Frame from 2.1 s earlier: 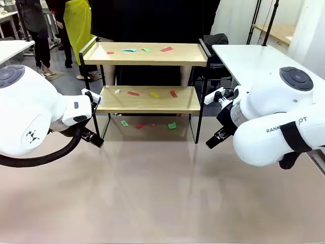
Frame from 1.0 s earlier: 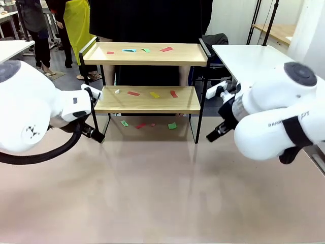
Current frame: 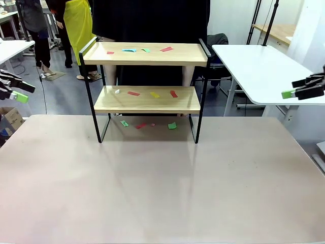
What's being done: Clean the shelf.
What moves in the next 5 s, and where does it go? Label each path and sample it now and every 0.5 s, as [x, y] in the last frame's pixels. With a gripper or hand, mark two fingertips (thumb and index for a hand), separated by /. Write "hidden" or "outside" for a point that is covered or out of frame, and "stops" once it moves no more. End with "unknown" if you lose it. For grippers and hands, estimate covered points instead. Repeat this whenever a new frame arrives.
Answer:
turquoise microfiber duster: [117, 109] [118, 109] [119, 109] [120, 109] [121, 109] [121, 109] [121, 109] [120, 109] [120, 109] [120, 108] [107, 88]
human hand on the left: [117, 109]/[115, 115] [117, 109]/[115, 115] [118, 108]/[116, 114] [120, 108]/[118, 114] [121, 108]/[118, 114] [121, 108]/[119, 114] [120, 108]/[118, 114] [120, 108]/[118, 114] [120, 108]/[118, 114] [119, 107]/[117, 114] [96, 88]/[101, 96]
robot's left gripper: [29, 102]/[36, 91] [29, 102]/[36, 91] [19, 90]/[25, 82] [15, 91]/[23, 85] [11, 89]/[19, 82] [10, 89]/[18, 82] stops
robot's right gripper: [293, 85]/[284, 94] [293, 84]/[283, 93] [299, 83]/[293, 93] stops

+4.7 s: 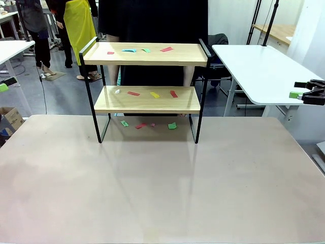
turquoise microfiber duster: [119, 108] [99, 74] [69, 59] [71, 71] [71, 69] [75, 72] [79, 75] [79, 75] [77, 74] stops
human hand on the left: [119, 107]/[117, 113] [81, 76]/[90, 84] [57, 52]/[59, 64] [56, 71]/[60, 81] [57, 68]/[61, 79] [61, 71]/[66, 81] [65, 73]/[69, 84] [66, 73]/[70, 84] [63, 73]/[68, 84] stops
human hand on the right: [180, 110]/[181, 116] [180, 110]/[180, 116] [179, 110]/[180, 116] [184, 109]/[184, 115] [191, 105]/[192, 112] [193, 104]/[193, 110] [194, 102]/[195, 109] [195, 102]/[195, 109] [190, 104]/[190, 111] [186, 107]/[186, 113] [184, 108]/[184, 114]
robot's left gripper: [9, 87]/[17, 80] [9, 87]/[17, 80] [9, 87]/[17, 80] [9, 87]/[17, 80] [9, 87]/[17, 80] [9, 87]/[17, 80] [5, 80]/[12, 72] [7, 77]/[11, 72] [11, 62]/[5, 55] [24, 67]/[14, 57] [23, 65]/[11, 55]

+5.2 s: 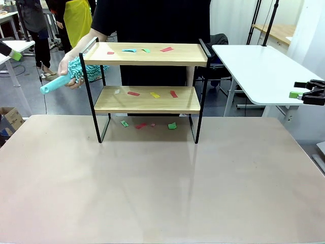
turquoise microfiber duster: [75, 75] [75, 75] [73, 74] [72, 73] [71, 73] [71, 73] [70, 72] [69, 73] stops
human hand on the left: [61, 74]/[67, 85] [60, 74]/[66, 85] [59, 74]/[64, 84] [58, 73]/[63, 84] [57, 72]/[63, 84] [57, 72]/[62, 84] [55, 71]/[60, 84] [57, 69]/[57, 88] [80, 83]/[79, 97] [102, 97]/[102, 107] [120, 108]/[119, 114]
robot's left gripper: [20, 58]/[5, 47] [32, 76]/[11, 64] [46, 81]/[25, 72] [56, 85]/[34, 77] [58, 89]/[44, 85] [55, 87]/[44, 84] [50, 87]/[47, 86] [48, 88]/[45, 87] [49, 89]/[45, 89] [49, 89]/[45, 89] [45, 88]/[42, 87]

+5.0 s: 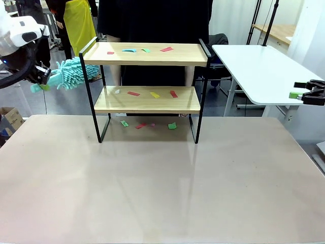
turquoise microfiber duster: [68, 74] [24, 70] [23, 108] [22, 136] [28, 140] [28, 141] [28, 141] [36, 139] [45, 138] [55, 136] [91, 128]
human hand on the left: [120, 108]/[119, 114] [120, 108]/[118, 114] [119, 108]/[118, 114] [120, 108]/[118, 114] [125, 107]/[123, 114] [145, 104]/[141, 112] [154, 111]/[151, 118] stops
human hand on the right: [182, 110]/[182, 116] [181, 110]/[181, 116] [180, 110]/[181, 116] [180, 110]/[181, 116] [180, 110]/[181, 116] [182, 109]/[183, 115] [188, 107]/[189, 113] [187, 107]/[188, 114] [185, 108]/[185, 115] [182, 110]/[182, 116] [181, 110]/[181, 116]
robot's left gripper: [45, 88]/[42, 87] outside outside outside outside outside outside outside outside outside [27, 121]/[28, 118]

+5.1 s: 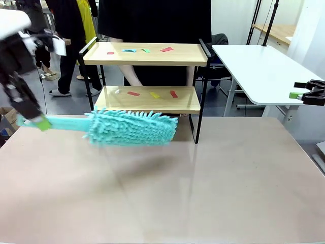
turquoise microfiber duster: [100, 127] [127, 134] [133, 141] [147, 140] [167, 136] [170, 132] [173, 130] [179, 131] [184, 133] [180, 134] [160, 134]
human hand on the left: [154, 111]/[151, 119] [128, 106]/[126, 113] [127, 107]/[125, 114] [126, 107]/[124, 114] [125, 107]/[124, 114] outside outside outside outside outside outside
robot's left gripper: [42, 127]/[42, 124] [83, 143]/[82, 141] [90, 149]/[88, 147] [120, 152]/[118, 151] [149, 156]/[146, 155] [165, 154]/[162, 154] [170, 146]/[166, 147] [175, 153]/[172, 153] [182, 158]/[179, 158] [176, 159]/[173, 160] [156, 160]/[153, 160]

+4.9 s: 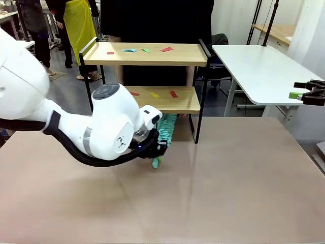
turquoise microfiber duster: [165, 134] [142, 134] [116, 134] [106, 132] [110, 131] [123, 132] [128, 142] [74, 155] [27, 142] [11, 146] [12, 145]
robot's left gripper: [162, 160]/[159, 160] [135, 160]/[132, 160] [109, 161]/[106, 161] [98, 155]/[94, 155] [97, 158]/[93, 157] [110, 148]/[107, 147] [97, 153]/[95, 151] [7, 159]/[7, 157] outside outside outside

